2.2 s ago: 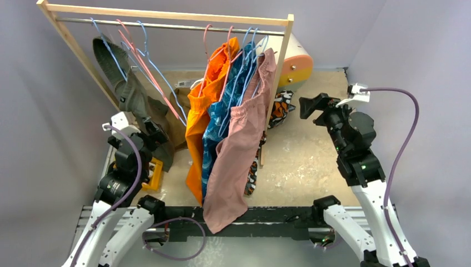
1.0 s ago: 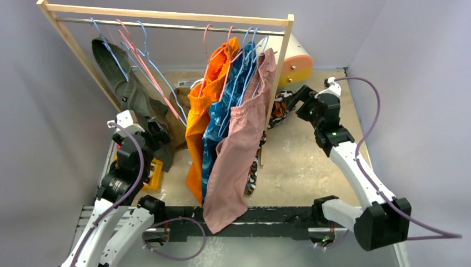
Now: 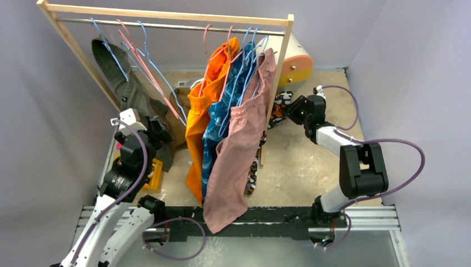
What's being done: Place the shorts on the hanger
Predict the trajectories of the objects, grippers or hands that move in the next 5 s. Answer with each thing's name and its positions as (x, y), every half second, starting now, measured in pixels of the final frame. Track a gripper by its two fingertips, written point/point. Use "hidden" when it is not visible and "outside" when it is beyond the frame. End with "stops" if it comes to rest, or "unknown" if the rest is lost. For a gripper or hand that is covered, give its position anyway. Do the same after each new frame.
orange and black camouflage shorts: (263, 139) (265, 133) (273, 122) (281, 107) (295, 85) (315, 75) (335, 70) (363, 76) (371, 103) (342, 135) (317, 142)
robot's right gripper: (283, 108)/(287, 111) (290, 91)/(290, 91) (299, 75)/(299, 75) (310, 53)/(310, 53) (342, 17)/(342, 17) (380, 16)/(380, 16) (425, 15)/(425, 15) outside outside (393, 65)/(393, 65) (361, 86)/(361, 86)

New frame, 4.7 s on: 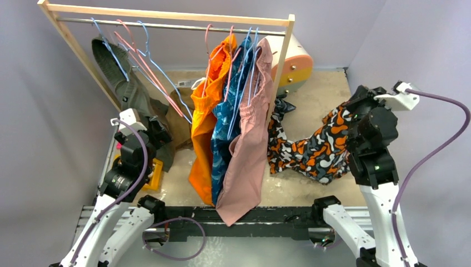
orange and black camouflage shorts: (316, 148) (318, 138) (304, 158) (299, 154) (297, 152) stops
wooden clothes rack: (181, 70) (181, 70) (181, 70) (181, 70) (181, 70) (182, 69) (184, 64) (184, 60) stops
robot's right gripper: (363, 86)/(363, 86) (357, 67)/(357, 67) (310, 120)/(316, 121) (295, 106)/(313, 107) (273, 107)/(287, 106) (267, 104)/(275, 102) (270, 97)/(274, 96) (270, 87)/(273, 86) (268, 84)/(275, 83) (281, 96)/(300, 97) (276, 134)/(290, 133)

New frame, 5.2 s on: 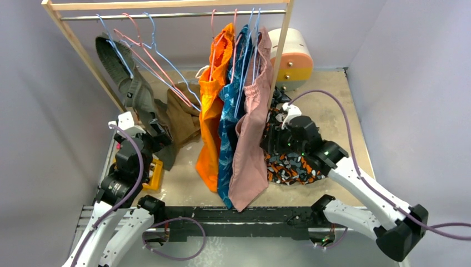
orange and black camouflage shorts: (297, 150) (296, 150) (293, 149) (280, 169) (259, 190) (242, 189) (246, 189) (249, 190) (252, 189) stops
robot's left gripper: (144, 132)/(165, 125) (143, 132)/(164, 125) (135, 124)/(156, 118) (153, 112)/(169, 111) (165, 112)/(176, 119) (180, 125)/(192, 133) (185, 141)/(199, 148) (185, 146)/(201, 149) (186, 149)/(205, 150) (193, 157)/(214, 162) (211, 162)/(230, 174)
robot's right gripper: (261, 144)/(273, 142) (263, 149)/(271, 150) (277, 124)/(277, 124) (281, 138)/(281, 138) (256, 145)/(256, 145) (212, 155)/(212, 155) (226, 147)/(226, 147) (237, 150)/(237, 150) (241, 154)/(241, 154) stops

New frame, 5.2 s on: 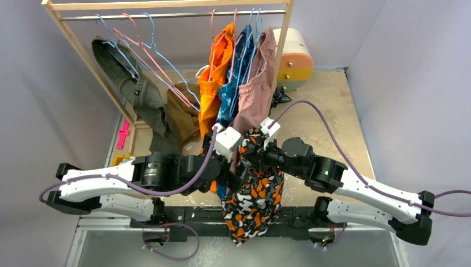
orange and black camouflage shorts: (253, 189) (253, 189) (252, 190) (252, 190) (251, 190) (251, 190) (247, 189) (240, 184) (219, 175) (210, 171) (212, 173)
robot's left gripper: (229, 154)/(250, 172) (201, 140)/(223, 154) (232, 155)/(247, 178) (227, 151)/(241, 173) (231, 153)/(241, 168) (235, 156)/(238, 161) (221, 154)/(221, 154) (211, 147)/(211, 147) (188, 137)/(188, 137) (185, 130)/(185, 130) (189, 133)/(189, 133)
robot's right gripper: (243, 155)/(243, 155) (246, 158)/(246, 158) (247, 152)/(247, 152) (245, 152)/(245, 152) (244, 152)/(244, 152) (239, 151)/(239, 151) (230, 154)/(230, 153) (236, 162)/(241, 145) (229, 174)/(234, 158) (231, 177)/(239, 159) (225, 169)/(229, 164)

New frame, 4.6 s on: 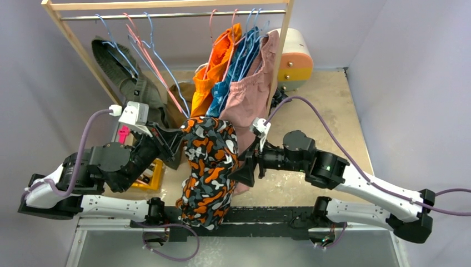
orange and black camouflage shorts: (210, 171) (213, 173) (246, 161) (226, 153) (228, 153) (241, 171) (241, 171) (237, 163) (237, 162) (244, 159) (257, 152)
robot's left gripper: (185, 130)/(185, 130) (192, 134)/(192, 134) (184, 134)/(184, 134) (181, 134)/(181, 134) (192, 135)/(192, 135) (224, 146)/(224, 146) (224, 130)/(224, 130) (229, 118)/(229, 118) (230, 116)/(230, 116) (223, 116)/(223, 116) (200, 112)/(200, 112)
robot's right gripper: (228, 176)/(236, 160) (227, 165)/(227, 165) (251, 157)/(251, 157) (259, 132)/(259, 132) (262, 140)/(276, 130) (261, 148)/(268, 131) (250, 165)/(251, 148) (229, 173)/(234, 159) (232, 164)/(242, 150) (247, 152)/(247, 152) (285, 117)/(285, 117)

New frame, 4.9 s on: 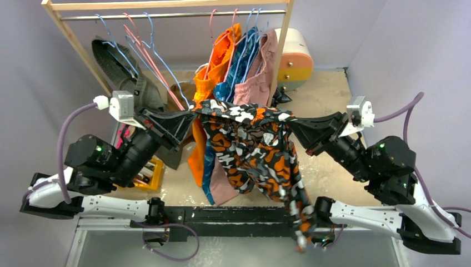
orange and black camouflage shorts: (258, 153) (253, 145) (256, 140) (261, 146) (251, 164) (247, 175) (248, 184) (249, 187) (249, 187) (250, 187) (255, 182)
robot's left gripper: (196, 110)/(196, 110) (204, 120)/(204, 120) (191, 118)/(191, 118) (200, 129)/(200, 129) (208, 131)/(208, 131) (219, 123)/(219, 123) (237, 137)/(237, 137) (245, 143)/(245, 143) (245, 143)/(245, 143) (243, 141)/(243, 141) (231, 135)/(242, 152)
robot's right gripper: (284, 118)/(284, 118) (291, 108)/(291, 108) (303, 95)/(303, 95) (293, 110)/(293, 110) (274, 134)/(274, 134) (259, 160)/(263, 136) (251, 145)/(259, 114) (246, 141)/(251, 123) (245, 143)/(251, 125) (245, 141)/(247, 135) (259, 130)/(259, 130)

